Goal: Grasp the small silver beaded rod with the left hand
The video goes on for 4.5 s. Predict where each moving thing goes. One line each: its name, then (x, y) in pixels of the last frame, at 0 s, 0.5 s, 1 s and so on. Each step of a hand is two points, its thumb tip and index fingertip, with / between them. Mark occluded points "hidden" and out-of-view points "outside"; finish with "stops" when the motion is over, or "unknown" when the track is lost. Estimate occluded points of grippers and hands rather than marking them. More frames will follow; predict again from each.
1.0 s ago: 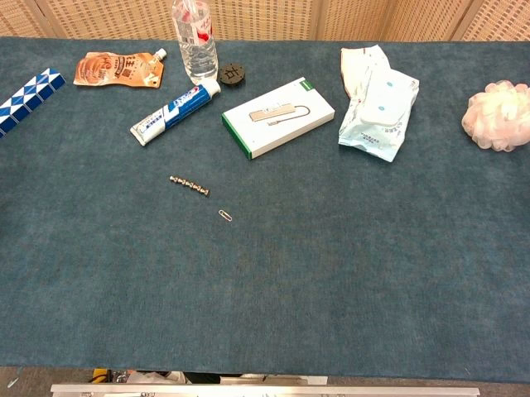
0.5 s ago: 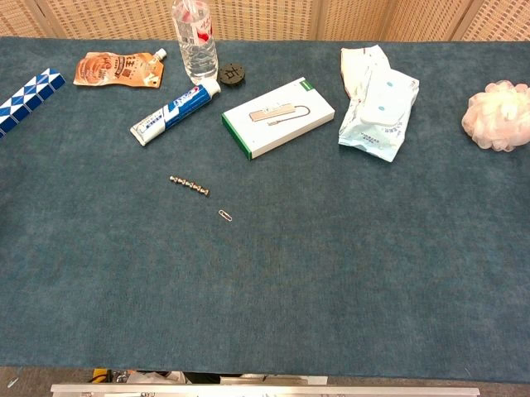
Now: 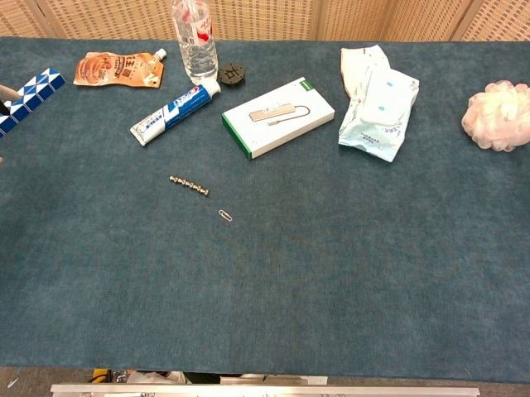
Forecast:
left robot hand: (2, 160)/(20, 98) (92, 171)/(114, 141) (135, 177)/(146, 161) (161, 181)/(168, 169) (168, 185)/(174, 173) (173, 188)/(175, 176) (174, 186)/(175, 176) (176, 180)/(176, 174) (175, 178)/(176, 172) (173, 176)/(173, 170)

